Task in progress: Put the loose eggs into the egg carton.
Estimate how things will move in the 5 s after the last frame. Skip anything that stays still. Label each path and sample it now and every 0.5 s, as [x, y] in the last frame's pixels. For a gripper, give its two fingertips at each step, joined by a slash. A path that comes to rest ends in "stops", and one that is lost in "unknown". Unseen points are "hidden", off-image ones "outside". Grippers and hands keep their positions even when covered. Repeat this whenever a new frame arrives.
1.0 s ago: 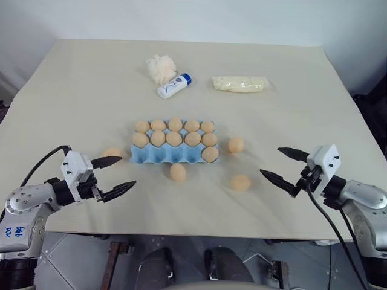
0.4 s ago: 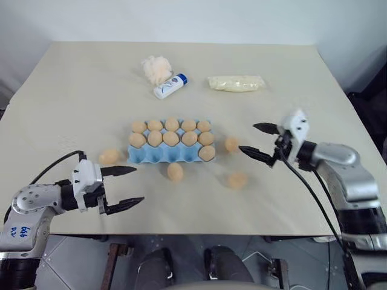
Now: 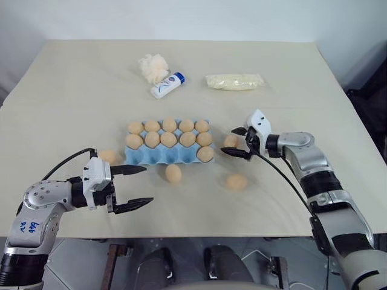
brown egg: [231, 143] [222, 129] [189, 152] [191, 153] [190, 152] [191, 153] hidden hidden [188, 152] [192, 151] [196, 150]
brown egg: [236, 182] [235, 180] [236, 182] [238, 181] [238, 180] [239, 181] [195, 160] [169, 152] [168, 151] [173, 150] [177, 150]
brown egg: [107, 158] [105, 158] [107, 156] [110, 155] [109, 154] [110, 155] [108, 156] [107, 157] [106, 157] [112, 154] [115, 153]
left gripper: [147, 169]/[154, 198] [140, 169]/[150, 197] [132, 171]/[143, 197] [142, 163]/[150, 191] [148, 163]/[155, 190] [145, 164]/[152, 191] [133, 172]/[143, 197] [127, 173]/[139, 196] [135, 163]/[152, 182] [169, 165]/[187, 182] [173, 158]/[193, 171]
right gripper: [231, 131]/[220, 149] [223, 121]/[211, 138] [183, 133]/[174, 156] [249, 145]/[237, 169] [276, 168]/[265, 187] [233, 173]/[230, 188] [192, 151]/[187, 168] [179, 139]/[171, 163] [230, 150]/[223, 177] [237, 157]/[230, 186] [237, 160]/[229, 190]

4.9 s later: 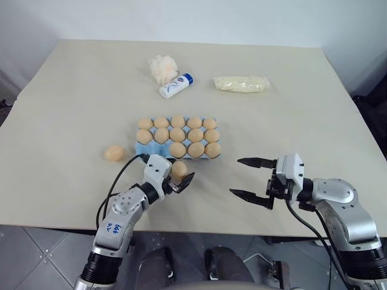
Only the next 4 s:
brown egg: [179, 170] [172, 163] [165, 156] [160, 152] stops
brown egg: [115, 153] hidden hidden [114, 153] [114, 153] [113, 155] [114, 155] [126, 153] [138, 151]
left gripper: [175, 159]/[195, 172] [165, 152]/[184, 167] [155, 145]/[173, 162] [133, 147]/[152, 167] [110, 149]/[133, 163] [103, 145]/[125, 155] [112, 145]/[127, 152] [119, 144]/[136, 156] [127, 143]/[144, 161]
right gripper: [237, 160]/[229, 190] [237, 160]/[228, 190] [236, 160]/[227, 190] [234, 159]/[225, 188] [229, 158]/[222, 187] [227, 157]/[219, 186] stops

